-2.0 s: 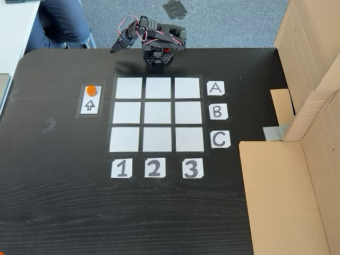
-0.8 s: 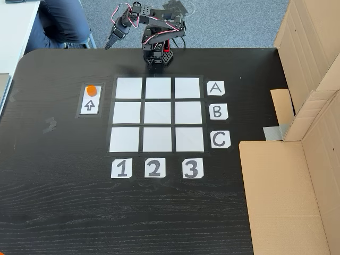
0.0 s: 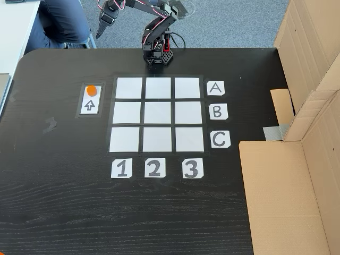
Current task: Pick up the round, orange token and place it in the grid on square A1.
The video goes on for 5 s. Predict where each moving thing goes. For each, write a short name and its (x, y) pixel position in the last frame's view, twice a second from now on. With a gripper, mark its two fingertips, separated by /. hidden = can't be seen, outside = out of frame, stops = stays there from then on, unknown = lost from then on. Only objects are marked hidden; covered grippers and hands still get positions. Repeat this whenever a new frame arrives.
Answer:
gripper: (99, 32)/(102, 22) (90, 35)/(92, 25) (85, 45)/(85, 35) (90, 63)/(87, 53) (96, 74)/(92, 64) (93, 80)/(89, 70) (94, 86)/(89, 76) (92, 90)/(87, 80) (92, 91)/(88, 81) (93, 92)/(90, 86) (92, 92)/(90, 86)

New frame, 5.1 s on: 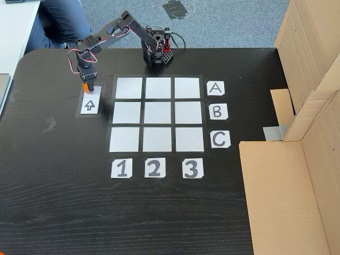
round orange token: (88, 88) (98, 81) (107, 74) (117, 67) (126, 72) (126, 78) (126, 81) (127, 83) (128, 84) stops
gripper: (90, 91)/(88, 85) (85, 75)/(82, 69) (100, 64)/(97, 59) (120, 69)/(116, 64) (128, 74)/(124, 70) (128, 80)/(124, 75) (128, 83)/(124, 79) (129, 84)/(124, 80) (129, 86)/(125, 82) stops

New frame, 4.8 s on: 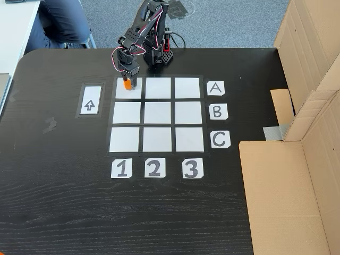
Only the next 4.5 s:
gripper: (131, 86)/(126, 82) (130, 86)/(122, 78) (121, 85)/(113, 76) (104, 74)/(96, 64) (97, 47)/(92, 37) (97, 26)/(97, 16) (108, 29)/(111, 20) (112, 38)/(115, 30) (111, 40)/(114, 35) (112, 47)/(113, 44)

